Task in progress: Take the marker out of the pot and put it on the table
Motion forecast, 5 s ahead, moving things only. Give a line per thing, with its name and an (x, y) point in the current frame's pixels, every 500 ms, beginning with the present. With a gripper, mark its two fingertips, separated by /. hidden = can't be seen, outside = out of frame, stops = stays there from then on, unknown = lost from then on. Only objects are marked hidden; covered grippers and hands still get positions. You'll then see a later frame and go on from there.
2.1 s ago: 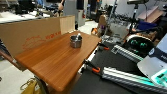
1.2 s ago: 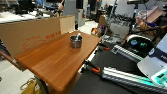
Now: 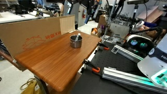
gripper: (85, 23)/(70, 15) (88, 26)/(75, 18) (89, 30)/(77, 24) (90, 33)/(79, 29) (88, 33)/(77, 29) (85, 36)/(75, 33) (83, 39)/(76, 37) (84, 38)/(74, 36) (83, 38)/(75, 36) (82, 39)/(79, 38) (82, 38)/(79, 38)

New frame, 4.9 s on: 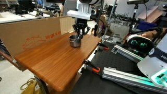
white marker with black cap: (79, 37) (77, 38) (76, 38) (76, 38) (76, 38) (77, 39) (78, 39) (77, 38) (77, 38) (76, 34) (76, 26)
gripper: (82, 38)/(79, 38) (83, 39)/(76, 37) (84, 36)/(73, 34) (84, 34)/(73, 31) (84, 36)/(76, 34) (81, 36)/(79, 36) (81, 36)/(79, 36) (82, 36)/(78, 36) (81, 36)/(79, 36) (79, 30)/(77, 29) (82, 21)/(79, 19)

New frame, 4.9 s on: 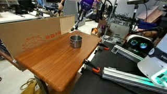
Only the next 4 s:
white marker with black cap: (75, 26) (80, 26) (80, 28) (78, 30) (78, 32) (78, 35) stops
gripper: (81, 21)/(79, 20) (86, 22)/(84, 21) (85, 26)/(83, 25) (81, 28)/(79, 27) (80, 33)/(78, 32) (80, 35)/(78, 35) (81, 35)/(76, 34) (81, 30)/(73, 28) (82, 22)/(73, 17)

